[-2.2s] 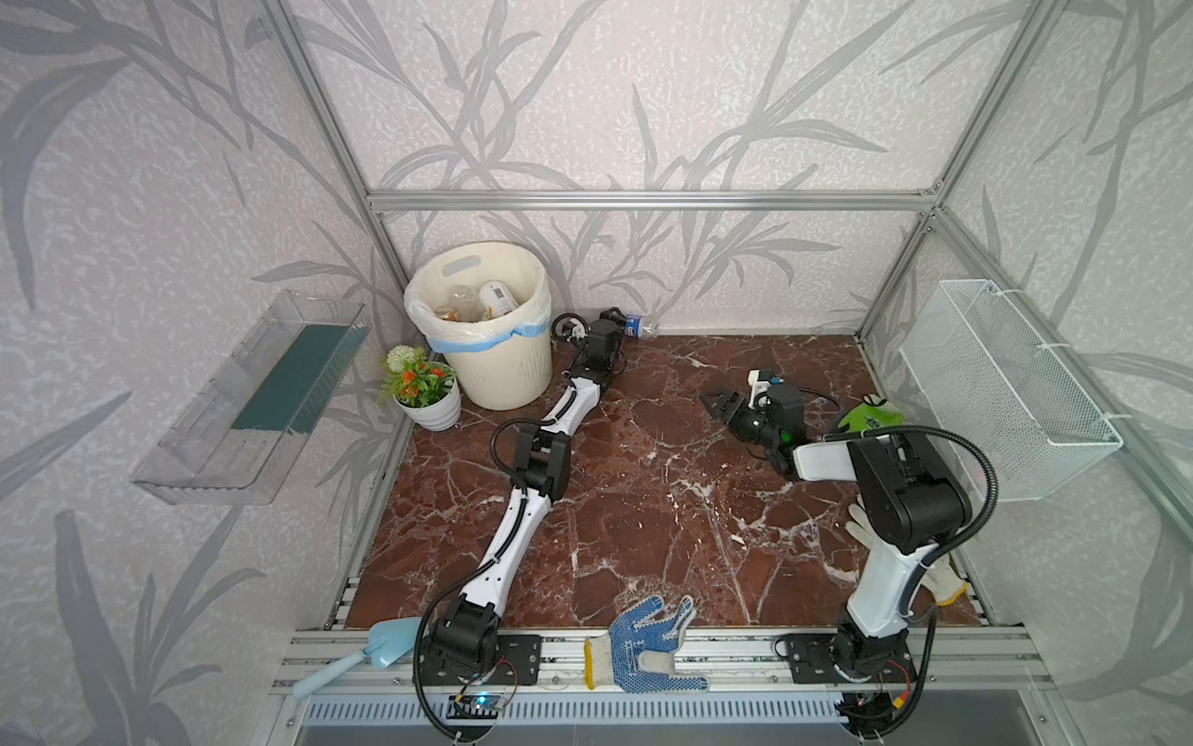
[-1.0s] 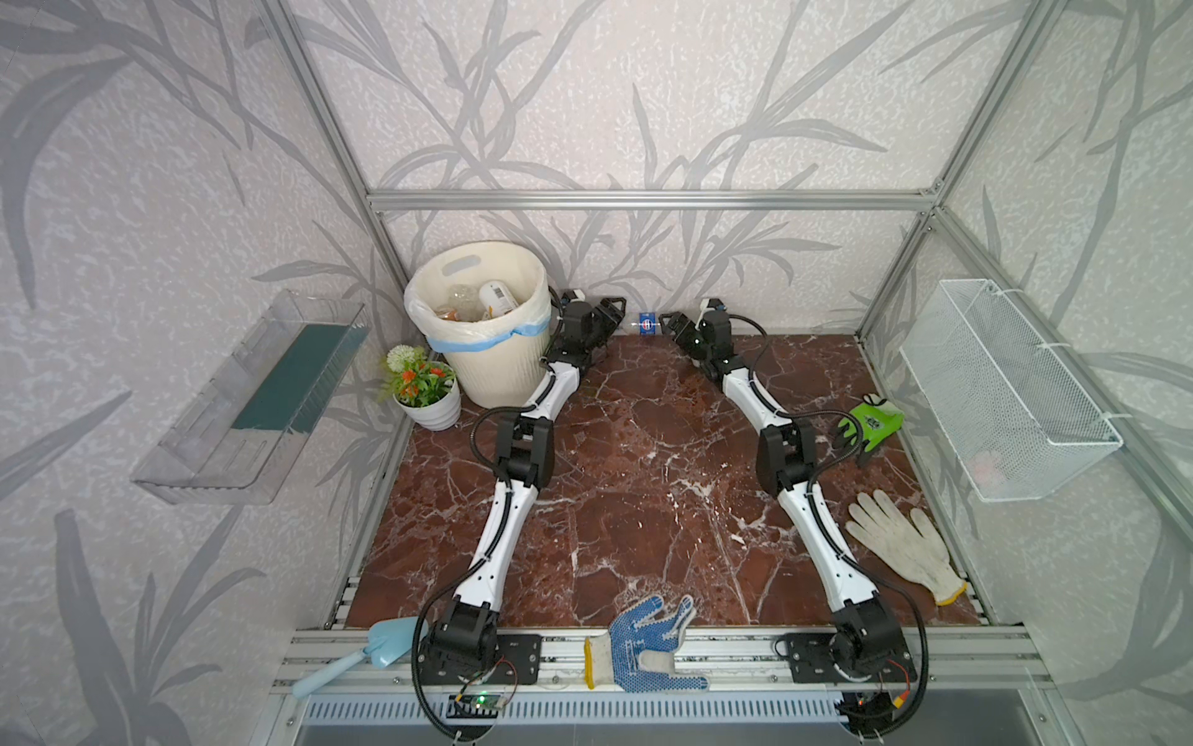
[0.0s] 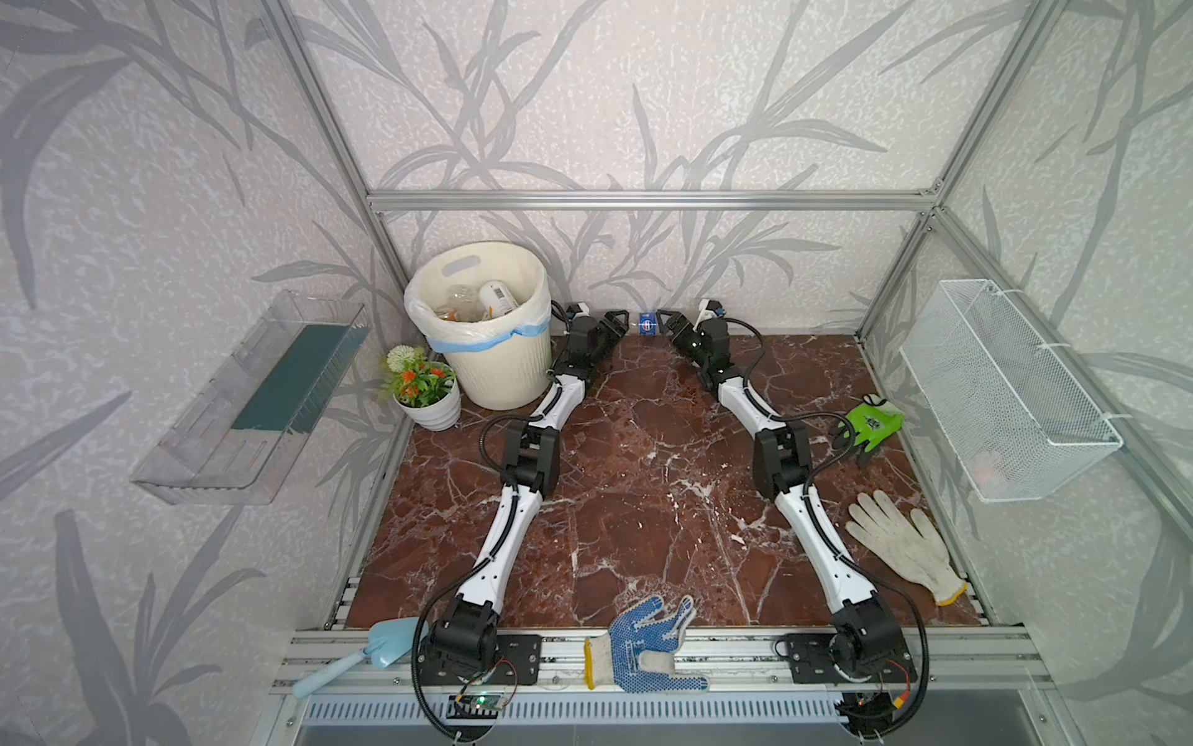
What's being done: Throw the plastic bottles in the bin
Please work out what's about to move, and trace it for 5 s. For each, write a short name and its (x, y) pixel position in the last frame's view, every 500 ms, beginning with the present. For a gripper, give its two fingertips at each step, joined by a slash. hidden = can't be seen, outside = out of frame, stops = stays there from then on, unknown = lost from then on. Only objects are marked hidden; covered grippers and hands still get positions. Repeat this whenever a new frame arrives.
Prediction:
robot's left gripper: (616, 328)/(629, 311) (630, 324)/(645, 310) (637, 324)/(652, 311) (609, 305)/(632, 293) (604, 320)/(625, 309) (607, 322)/(623, 307) (620, 324)/(636, 309) (630, 322)/(645, 310) (636, 317)/(649, 306) (614, 306)/(639, 297) (577, 361)/(611, 362)
robot's right gripper: (658, 312)/(675, 328) (664, 309)/(679, 324) (682, 313)/(692, 326) (667, 301)/(688, 306) (659, 317)/(686, 318) (657, 322)/(682, 327) (655, 316)/(675, 320) (652, 337)/(664, 342) (671, 314)/(688, 328) (657, 318)/(672, 344) (662, 309)/(670, 337)

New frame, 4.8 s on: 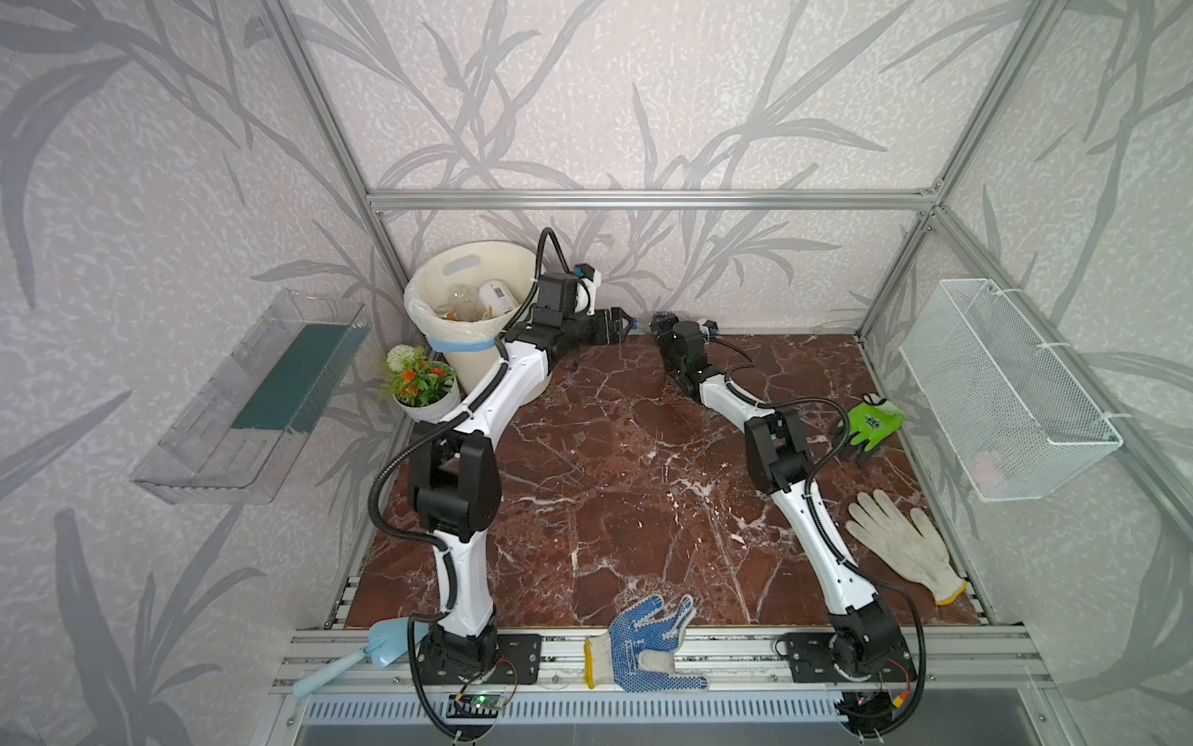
clear plastic bottle with blue label: (662, 325) (666, 323) (671, 321) (672, 320) (675, 319) (687, 318) (641, 291) (559, 238) (507, 262) (481, 294) (484, 310)
robot's left gripper: (599, 322)/(631, 321) (537, 385)/(576, 390) (508, 418)/(549, 421) (493, 419)/(534, 420) (475, 425)/(517, 424) (474, 423)/(517, 419) (463, 433)/(509, 427) (458, 449)/(503, 441) (456, 451)/(502, 442) (470, 438)/(512, 428) (464, 437)/(509, 420)
robot's right gripper: (657, 315)/(668, 344) (677, 302)/(683, 330) (687, 301)/(691, 323) (679, 311)/(689, 324) (684, 309)/(694, 320) (704, 302)/(715, 311) (678, 313)/(695, 307) (592, 261)/(616, 241) (503, 304)/(542, 273) (650, 296)/(701, 272) (775, 409)/(827, 412)

